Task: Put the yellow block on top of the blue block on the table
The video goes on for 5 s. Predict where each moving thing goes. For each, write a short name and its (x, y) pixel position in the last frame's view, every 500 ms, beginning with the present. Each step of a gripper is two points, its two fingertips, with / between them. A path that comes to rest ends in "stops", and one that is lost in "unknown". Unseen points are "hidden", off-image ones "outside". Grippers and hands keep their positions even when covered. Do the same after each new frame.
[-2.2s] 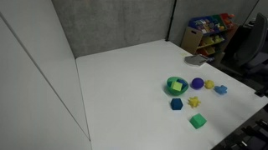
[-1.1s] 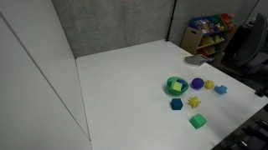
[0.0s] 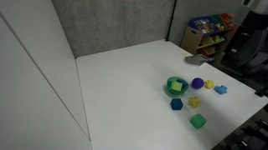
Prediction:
yellow-green block: (176, 86) (176, 86) (176, 86) (176, 86) (176, 86) (176, 86) (175, 86) (173, 86) (171, 86) stops
gripper: (239, 50)/(232, 56) (215, 61)/(206, 64) (200, 65)/(190, 67) (199, 68)/(189, 70) (192, 77)/(181, 78) (185, 83)/(175, 84) (180, 85)/(170, 85) (177, 87)/(169, 87) (176, 86)/(169, 86) (175, 83)/(169, 83) (172, 82)/(166, 82)

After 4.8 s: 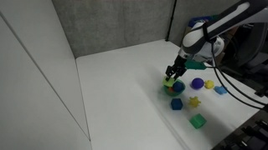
yellow-green block: (169, 82) (171, 90) (177, 95) (184, 98) (184, 100) (183, 100) stops
gripper: (173, 81)/(167, 81) (174, 87)/(169, 89) (185, 94)/(180, 95) (192, 96)/(187, 97) (189, 97)/(184, 99) (187, 97)/(182, 99) (186, 93)/(179, 97) (188, 83)/(181, 87) (198, 75)/(190, 79) (214, 69)/(204, 73) (234, 64)/(222, 70)

